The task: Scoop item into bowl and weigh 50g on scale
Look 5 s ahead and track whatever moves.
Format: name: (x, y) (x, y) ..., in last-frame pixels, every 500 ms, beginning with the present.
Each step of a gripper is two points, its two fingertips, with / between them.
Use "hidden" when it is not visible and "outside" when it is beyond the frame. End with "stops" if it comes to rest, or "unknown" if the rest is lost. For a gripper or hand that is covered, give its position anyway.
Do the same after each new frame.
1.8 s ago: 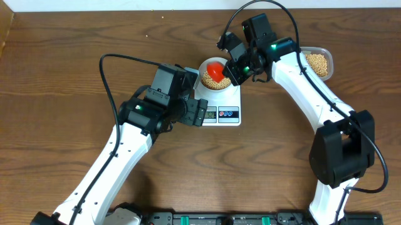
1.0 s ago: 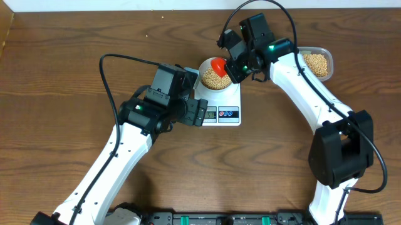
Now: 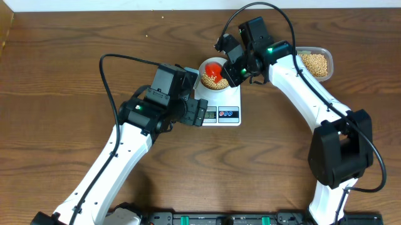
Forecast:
red measuring scoop: (221, 72) (223, 67) (227, 67) (226, 67) (255, 60) (292, 52) (317, 51) (323, 59) hidden (306, 69) (307, 73)
robot's right gripper: (222, 74)/(222, 74) (226, 68)/(226, 68) (232, 68)/(232, 68) (231, 68)/(231, 68) (244, 57)/(244, 57) (291, 48)/(291, 48) (331, 55)/(331, 55) (319, 56)/(319, 56) (319, 52)/(319, 52) (308, 56)/(308, 56) (300, 60)/(315, 75)

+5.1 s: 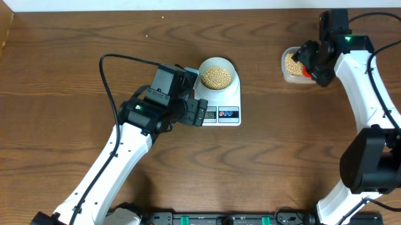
robot's left gripper: (179, 99)/(205, 108) (179, 99)/(205, 108) (179, 99)/(205, 108) (179, 99)/(205, 108) (179, 99)/(205, 108) (179, 99)/(205, 108) (179, 99)/(205, 108) (179, 99)/(205, 108) (179, 99)/(205, 108) (179, 100)/(205, 109) (140, 80)/(171, 84)
robot's right gripper: (297, 59)/(316, 77) (291, 54)/(317, 69) (296, 53)/(329, 59) (312, 89)/(351, 93) (321, 69)/(364, 70) (309, 107)/(350, 104) (300, 122)/(337, 118) (294, 127)/(329, 123) stops

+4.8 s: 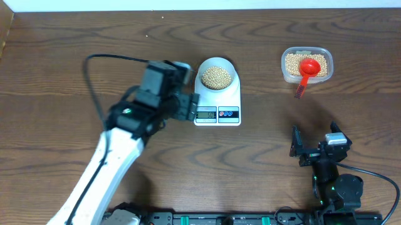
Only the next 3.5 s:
robot's left gripper: (168, 90)/(196, 98) (103, 79)/(138, 80) (107, 111)/(140, 112) (113, 126)/(143, 126) stops

